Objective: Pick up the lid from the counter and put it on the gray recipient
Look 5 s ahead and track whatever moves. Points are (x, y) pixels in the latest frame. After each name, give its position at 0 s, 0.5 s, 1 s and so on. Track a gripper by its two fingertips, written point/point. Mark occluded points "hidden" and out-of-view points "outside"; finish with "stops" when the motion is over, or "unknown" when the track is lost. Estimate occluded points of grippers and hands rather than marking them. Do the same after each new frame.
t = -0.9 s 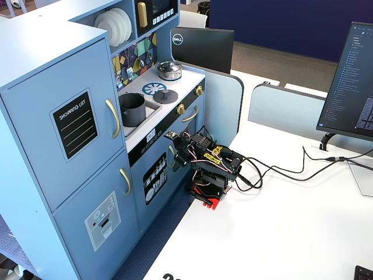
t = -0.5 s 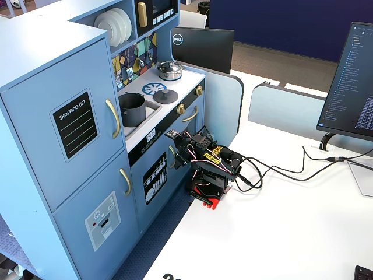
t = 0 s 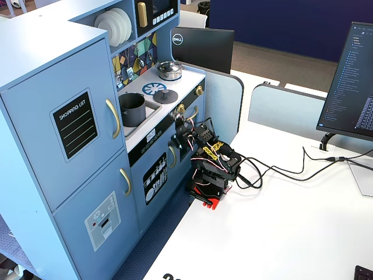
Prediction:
gray round lid: (166, 96) (166, 96) (166, 96) (166, 96) (166, 96) (166, 96) (166, 96) (166, 96) (162, 87) (153, 80) (140, 85)
black robot gripper: (170, 146)/(168, 143) (171, 113)/(170, 110) (165, 105)/(165, 102) (161, 100)/(163, 97) (159, 98)/(164, 94) (157, 95)/(164, 91) (159, 94)/(164, 91) (161, 93)/(164, 91) (157, 84)/(160, 82) (148, 77)/(151, 74) (135, 80)/(138, 78)

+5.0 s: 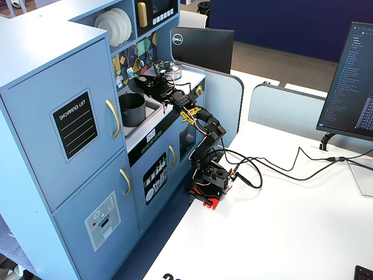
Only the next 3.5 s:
gray round lid: (140, 85) (132, 91) (129, 93) (130, 97) stops
black robot gripper: (135, 80)/(138, 78) (125, 87)/(129, 84) (123, 89)/(126, 86) (124, 93)/(127, 90) (124, 97)/(128, 93) (121, 100)/(128, 92) (125, 104)/(140, 94) (154, 145)/(164, 138)

